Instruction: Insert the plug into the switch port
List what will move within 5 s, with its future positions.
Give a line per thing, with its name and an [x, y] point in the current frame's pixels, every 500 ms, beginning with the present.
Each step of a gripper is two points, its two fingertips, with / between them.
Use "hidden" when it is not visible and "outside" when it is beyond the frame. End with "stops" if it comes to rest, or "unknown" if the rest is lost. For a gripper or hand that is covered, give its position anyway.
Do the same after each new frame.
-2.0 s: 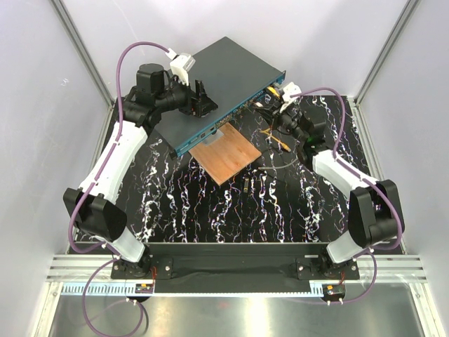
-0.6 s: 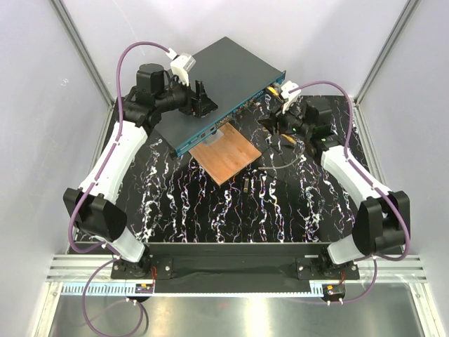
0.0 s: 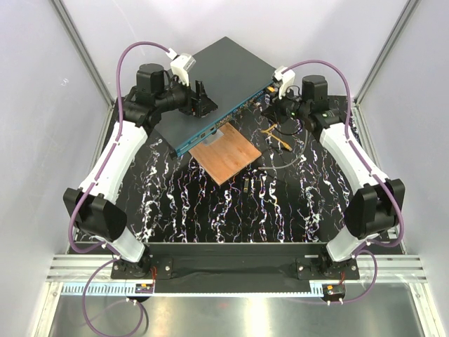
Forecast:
robot's left gripper: [203, 100]/[216, 106] [203, 100]/[217, 106] [203, 100]/[217, 106] [204, 100]/[217, 106] [203, 102]/[216, 108] [203, 101]/[216, 107] [202, 100]/[215, 107] [196, 103]/[210, 111] [185, 105]/[201, 116] [180, 111]/[198, 120] [177, 112]/[195, 122]
robot's right gripper: [262, 113]/[264, 111] [259, 111]/[261, 109] [255, 108]/[255, 108] [254, 108]/[254, 108] [253, 108]/[253, 108] [253, 108]/[253, 108] [253, 106]/[253, 106] [245, 123]/[253, 116] [257, 174]/[265, 164] [251, 181]/[261, 178] [243, 178]/[252, 177]

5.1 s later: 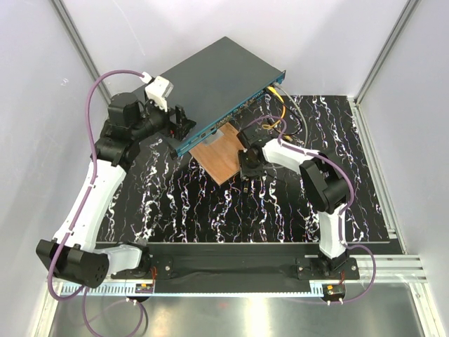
small metal plug module: [246, 185] [248, 187] [277, 152] [273, 141] [269, 133] [268, 131] [264, 138] [264, 161] [268, 177] [270, 182] [270, 183]
robot's left gripper: [176, 111]/[195, 122] [175, 112]/[194, 124] [208, 99]/[223, 117] [257, 140]/[271, 157] [263, 135]/[273, 144] [265, 138]/[269, 140] [268, 145]/[268, 145] [262, 178]/[262, 178] [265, 197]/[265, 197] stops
robot's right gripper: [244, 180]/[251, 179] [248, 183]/[249, 183] [278, 141]/[279, 141] [278, 119]/[279, 120] [271, 125]/[272, 126] [272, 123]/[273, 124] [261, 128]/[278, 129] [282, 182]/[286, 152] [278, 193]/[274, 171] [273, 189]/[271, 178] [272, 184]/[270, 176]

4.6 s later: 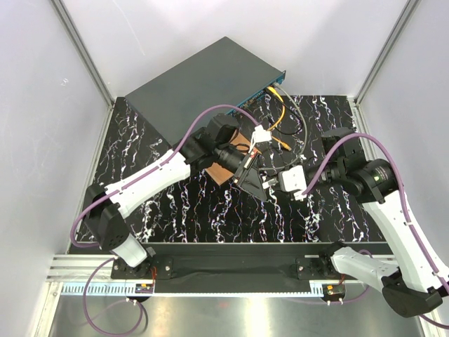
small metal plug module: [270, 183] [270, 183] [270, 184] [268, 161] [268, 132] [266, 115] [265, 106] [263, 105] [262, 104] stops
robot's left gripper: [267, 199]/[267, 199] [267, 199]/[267, 199] [267, 199]/[267, 199] [261, 174]/[263, 179] [202, 89]/[211, 94] [194, 97]/[203, 100] stops
robot's right gripper: [273, 188]/[271, 177] [272, 184]/[270, 176] [271, 183]/[271, 179] [271, 170]/[271, 167] [274, 126]/[276, 124] [269, 110]/[271, 109] [267, 109]/[269, 108] [264, 109]/[267, 107] stops

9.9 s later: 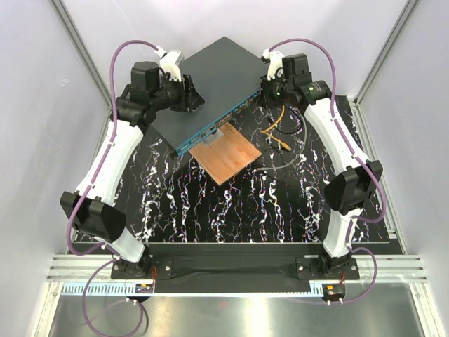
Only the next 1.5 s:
robot's left gripper: [194, 99]/[203, 100] [192, 99]/[201, 101] [176, 100]/[192, 104] [149, 135]/[173, 144]
robot's right gripper: [257, 103]/[259, 103] [257, 103]/[259, 102] [250, 114]/[259, 109] [287, 141]/[307, 133]

